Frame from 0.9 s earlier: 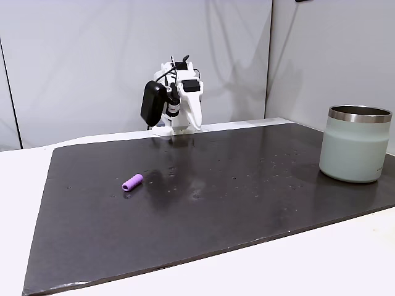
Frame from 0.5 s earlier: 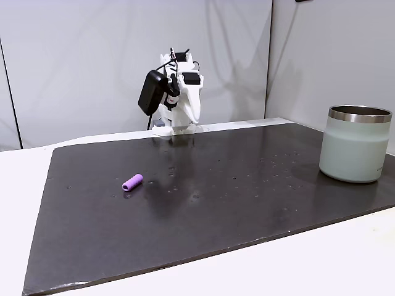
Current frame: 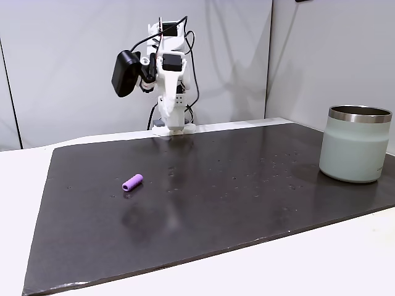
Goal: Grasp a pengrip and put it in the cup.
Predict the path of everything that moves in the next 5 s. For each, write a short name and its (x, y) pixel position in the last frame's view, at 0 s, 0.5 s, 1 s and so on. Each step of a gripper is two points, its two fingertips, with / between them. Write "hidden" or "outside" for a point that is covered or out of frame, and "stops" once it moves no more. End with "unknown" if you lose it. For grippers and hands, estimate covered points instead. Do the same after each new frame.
purple pen grip: (133, 183) (133, 183) (133, 183) (133, 183) (134, 182) (139, 181) (141, 180) (141, 180) (136, 177) (155, 158) (225, 84)
white robot gripper: (168, 115)/(169, 117) (133, 142)/(133, 144) (112, 156)/(111, 158) (107, 165)/(106, 167) (106, 177)/(106, 179) (125, 176)/(128, 178) (135, 174)/(147, 178) (136, 176)/(151, 182) (136, 175)/(143, 179) (154, 157)/(160, 161) (222, 82)/(230, 85)

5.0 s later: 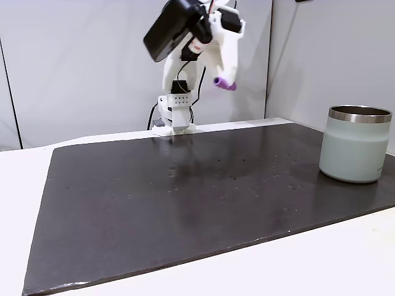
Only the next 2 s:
purple pen grip: (225, 84) (274, 88) (323, 91) (364, 96) (371, 107)
white robot gripper: (222, 82)/(230, 85) (271, 87)/(279, 88) (320, 93)/(328, 90) (360, 97)/(369, 90) (365, 97)/(382, 81)

